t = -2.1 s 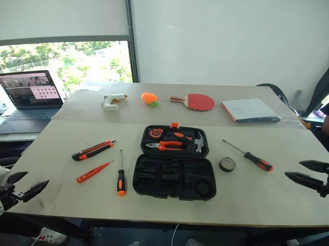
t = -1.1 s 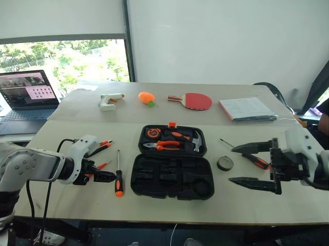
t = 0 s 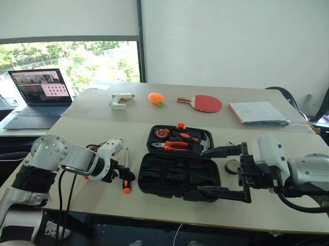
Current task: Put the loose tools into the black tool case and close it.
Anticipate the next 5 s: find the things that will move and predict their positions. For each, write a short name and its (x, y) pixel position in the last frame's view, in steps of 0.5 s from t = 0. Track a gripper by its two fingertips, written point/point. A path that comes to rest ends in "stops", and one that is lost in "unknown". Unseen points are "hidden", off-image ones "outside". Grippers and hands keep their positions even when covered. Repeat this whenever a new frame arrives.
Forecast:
black and orange screwdriver: (126, 176) (135, 161) (145, 143) (158, 133) (162, 145) (166, 156) (168, 157) (167, 155) (169, 155) (171, 155) (172, 156)
left gripper: (135, 178)/(126, 171) (138, 164)/(133, 158) (144, 147)/(140, 142) (158, 138)/(154, 133) (161, 149)/(158, 143) (164, 159)/(162, 154) (166, 158)/(165, 152) (169, 149)/(167, 145) (168, 152)/(167, 149) (170, 155)/(169, 152) (170, 156)/(169, 153)
right gripper: (197, 188)/(200, 154) (198, 184)/(201, 152) (199, 181)/(203, 150) (202, 177)/(208, 149) (210, 174)/(219, 149) (217, 171)/(230, 149) (219, 170)/(233, 148) (218, 171)/(232, 150) stops

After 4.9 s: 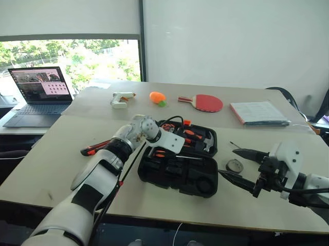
black and orange screwdriver: (172, 156) (174, 157) (178, 159) (174, 157) (169, 157) stops
black and orange screwdriver: (261, 161) (262, 163) (265, 166) (261, 163) (256, 159) (255, 159) (255, 158) (236, 155) (205, 149) (186, 154) (189, 160)
orange and black utility knife: (101, 147) (104, 147) (108, 147) (103, 148) (97, 150) stops
left gripper: (170, 156)/(169, 153) (172, 157)/(171, 154) (175, 158)/(174, 155) (168, 147)/(169, 135) (162, 137)/(164, 116) (166, 136)/(166, 115) (169, 136)/(169, 113) (163, 136)/(163, 113) (151, 137)/(153, 113) (147, 138)/(149, 114) (149, 138)/(151, 115)
right gripper: (217, 171)/(232, 151) (216, 171)/(230, 152) (216, 172)/(230, 154) (261, 179)/(279, 165) (302, 184)/(324, 174) (280, 175)/(294, 168) (259, 166)/(265, 162) (238, 161)/(241, 157) (208, 156)/(212, 150) (193, 160)/(196, 154) (195, 166)/(197, 159)

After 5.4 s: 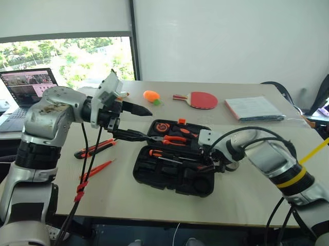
red voltage tester pen: (95, 171) (95, 171) (96, 170) (95, 171) (94, 171) (92, 172) (95, 171) (96, 170) (96, 170) (96, 168) (115, 146)
left gripper: (151, 138)/(153, 115) (152, 138)/(154, 115) (152, 138)/(154, 114) (152, 138)/(154, 114) (152, 140)/(153, 118) (107, 168)/(100, 148) (55, 190)/(45, 169) (66, 186)/(57, 168) (92, 176)/(86, 163) (97, 171)/(94, 164) (115, 149)/(113, 143)
right gripper: (196, 171)/(199, 164) (190, 167)/(194, 162) (185, 164)/(188, 161) (182, 163)/(186, 160) (185, 150)/(188, 147) (186, 150)/(188, 147) (189, 172)/(189, 148) (187, 178)/(189, 148) (183, 178)/(188, 148) (182, 177)/(188, 148) (193, 184)/(198, 155)

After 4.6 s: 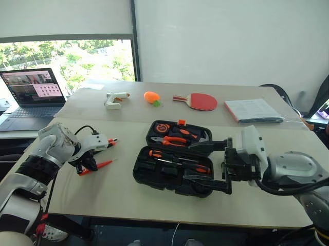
red voltage tester pen: (96, 167) (120, 141) (160, 156) (159, 159) (157, 163) stops
left gripper: (97, 170)/(94, 165) (119, 143)/(118, 137) (158, 158)/(157, 153) (157, 162)/(156, 156) (155, 166)/(155, 160) (155, 167)/(155, 161) (154, 167)/(155, 161) (149, 167)/(154, 156) (147, 164)/(150, 153) (150, 163)/(152, 156) (154, 162)/(154, 158)
right gripper: (182, 177)/(188, 148) (195, 186)/(200, 156) (193, 192)/(200, 162) (192, 189)/(200, 160) (191, 186)/(200, 158) (191, 184)/(200, 157) (190, 184)/(200, 158) (190, 186)/(200, 159) stops

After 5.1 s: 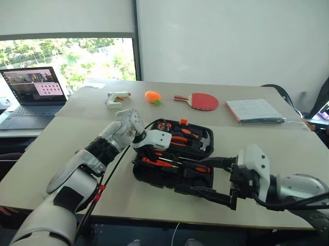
orange and black utility knife: (96, 148) (98, 148) (95, 149) (96, 149) (99, 147) (105, 141) (110, 135) (139, 146) (164, 170) (162, 175) (159, 174)
left gripper: (155, 161)/(155, 158) (156, 161)/(156, 158) (136, 155)/(133, 148) (90, 166)/(79, 150) (95, 146)/(88, 131) (102, 143)/(97, 130) (110, 140)/(105, 129) (136, 151)/(135, 141) (156, 175)/(157, 165) (156, 179)/(157, 169) (154, 176)/(156, 166)
right gripper: (190, 188)/(199, 161) (190, 188)/(199, 162) (189, 183)/(197, 157) (190, 171)/(195, 146) (188, 178)/(193, 151) (190, 181)/(196, 154) (192, 183)/(199, 156) (193, 189)/(201, 161) (193, 192)/(201, 164) (192, 191)/(201, 163) (192, 190)/(200, 163)

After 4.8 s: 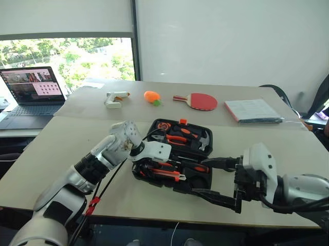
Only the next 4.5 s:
left gripper: (154, 178)/(155, 168) (155, 173)/(157, 164) (156, 170)/(158, 165) (154, 174)/(156, 170) (154, 176)/(155, 173) (156, 174)/(158, 171) (163, 170)/(165, 166) (172, 158)/(174, 152) (166, 142)/(168, 126) (168, 138)/(169, 116)
right gripper: (192, 190)/(200, 162) (191, 190)/(200, 163) (191, 191)/(199, 163) (191, 191)/(200, 163) (191, 191)/(200, 163) (191, 190)/(200, 163) (194, 188)/(205, 163) (212, 184)/(225, 163) (271, 190)/(291, 174) (243, 178)/(256, 161)

